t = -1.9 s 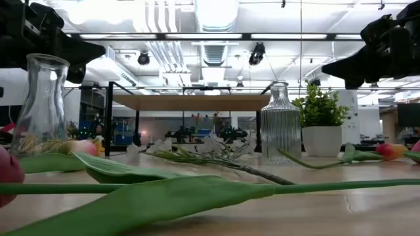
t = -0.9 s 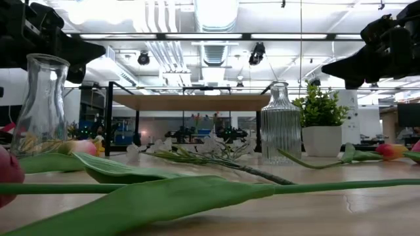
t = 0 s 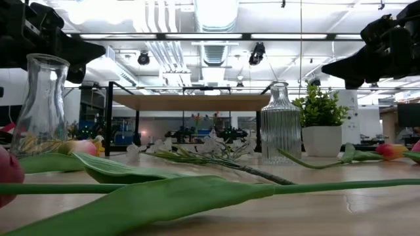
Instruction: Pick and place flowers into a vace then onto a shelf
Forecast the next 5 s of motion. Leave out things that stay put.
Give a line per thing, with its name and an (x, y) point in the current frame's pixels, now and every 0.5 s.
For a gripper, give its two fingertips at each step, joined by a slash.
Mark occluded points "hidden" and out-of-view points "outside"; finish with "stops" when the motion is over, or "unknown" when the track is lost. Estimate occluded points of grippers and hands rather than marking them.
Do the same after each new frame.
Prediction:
robot's right gripper: (322, 70)/(322, 70) (322, 70)/(322, 70) (322, 70)/(322, 70) (322, 70)/(322, 70) (322, 66)/(322, 66) (330, 12)/(325, 21) (330, 12)/(328, 29) (323, 11)/(325, 30) (352, 26)/(362, 42) (413, 84)/outside outside

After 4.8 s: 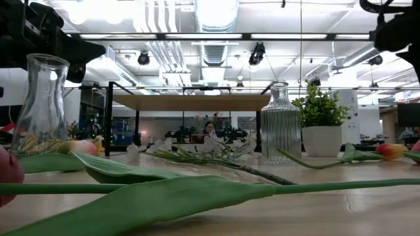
red tulip: (417, 155) (417, 155) (417, 155) (415, 153) (408, 149) (351, 68) (307, 16) (286, 13) (291, 7) (262, 4) (251, 8)
robot's right gripper: outside outside outside outside outside (330, 64)/(330, 64) outside outside outside outside outside

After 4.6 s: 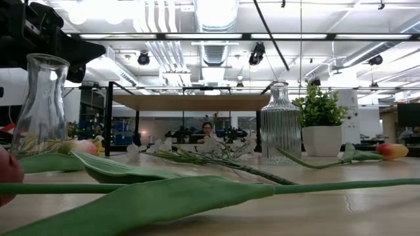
red tulip: (257, 3) (250, 9) (245, 16) (248, 27) (251, 37) (249, 41) stops
robot's right gripper: outside outside outside (238, 15)/(238, 15) (240, 18)/(243, 20) outside/(269, 11) (293, 39)/(302, 53) (334, 81)/(349, 90) (338, 93)/(362, 105) (333, 120)/(366, 132) (347, 153)/(382, 158)

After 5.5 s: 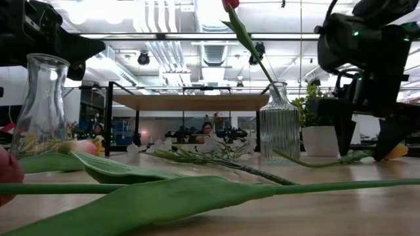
red and yellow tulip: (352, 156) (379, 157) (399, 156) (391, 142) (368, 101) (333, 41) (300, 21) (267, 10) (257, 7) (261, 16) (266, 29)
robot's right gripper: (345, 159)/(377, 162) (361, 161)/(378, 161) (387, 165)/(396, 164) (382, 157)/(383, 157) (329, 59)/(330, 59) outside outside outside outside outside (259, 12)/(259, 12)

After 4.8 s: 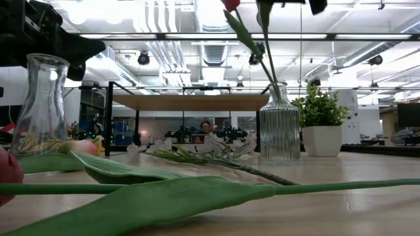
red and yellow tulip: (265, 25) (267, 34) (269, 36) (263, 34) (257, 36) (251, 37) (251, 37) (251, 37) hidden hidden hidden
dark pink tulip with broad leaves: (157, 191) (157, 191) (157, 191) (157, 191) (157, 191) (157, 191) (157, 191) (157, 191) (157, 191) (157, 191) (156, 179)
robot's right gripper: (257, 1)/(258, 2) (259, 14)/(260, 14) (261, 1)/(267, 12) outside outside outside outside outside (191, 30)/(198, 65) (179, 131)/(181, 134) (201, 211)/(196, 192)

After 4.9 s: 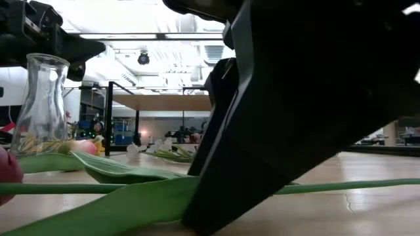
dark pink tulip with broad leaves: (157, 191) (152, 131) (303, 34) (329, 13) (295, 12) (271, 10) (262, 14) (256, 19) (262, 29) (264, 33) (266, 33)
robot's right gripper: (199, 213)/(193, 191) (191, 170)/(191, 170) outside outside outside outside outside outside (253, 27)/(253, 27) (255, 30)/(255, 31) (277, 7)/(284, 19)

